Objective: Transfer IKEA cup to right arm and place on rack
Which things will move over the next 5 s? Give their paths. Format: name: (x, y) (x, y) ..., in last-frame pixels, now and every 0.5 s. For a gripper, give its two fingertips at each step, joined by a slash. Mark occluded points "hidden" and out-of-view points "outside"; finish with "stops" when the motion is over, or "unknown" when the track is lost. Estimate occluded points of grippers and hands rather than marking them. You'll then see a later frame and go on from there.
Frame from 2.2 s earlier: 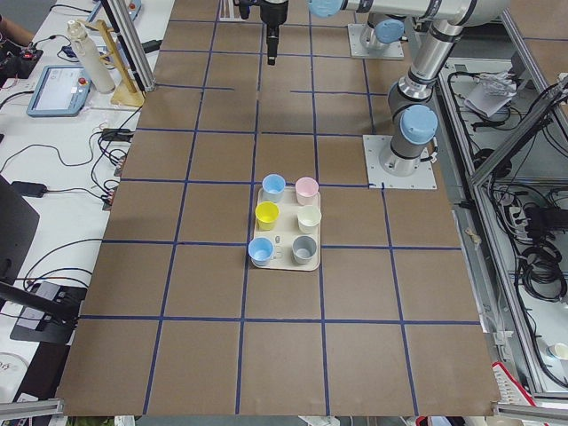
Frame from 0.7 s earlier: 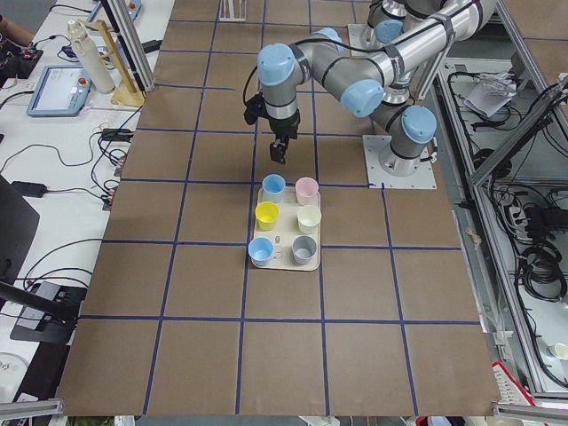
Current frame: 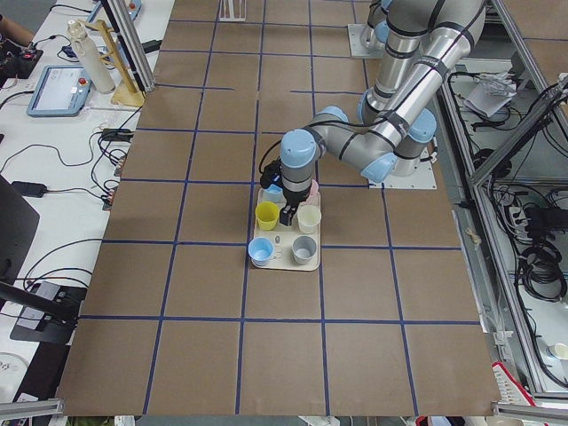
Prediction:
robot's left gripper: (289, 222)/(302, 200) (291, 234)/(304, 211) (291, 234)/(304, 213) (291, 233)/(306, 213) (293, 233)/(308, 214) (297, 231)/(306, 220) (303, 224)/(303, 224) (298, 215)/(298, 214) (286, 160)/(287, 160) (283, 93)/(283, 93) (286, 43)/(286, 43)

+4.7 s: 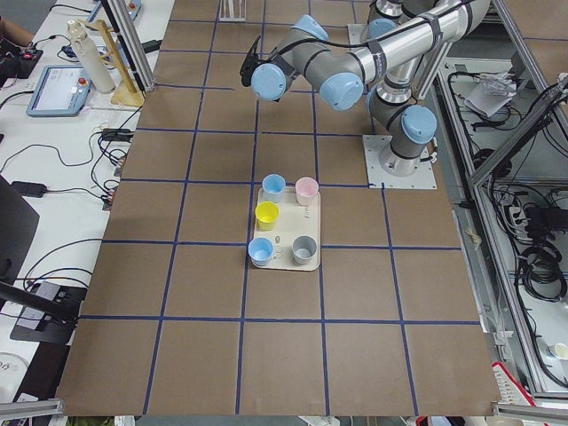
robot's left gripper: (284, 79)/(284, 79) (286, 28)/(286, 27) (283, 7)/(283, 6) outside outside outside outside outside outside (284, 0)/outside (283, 11)/outside

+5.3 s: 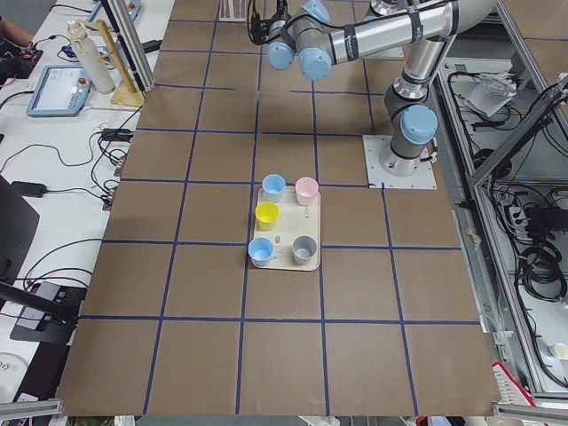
robot's left gripper: (283, 23)/outside (272, 69)/(273, 44) (254, 79)/(258, 59) (262, 66)/(265, 49) (269, 64)/(271, 47) (264, 65)/(266, 47) stops

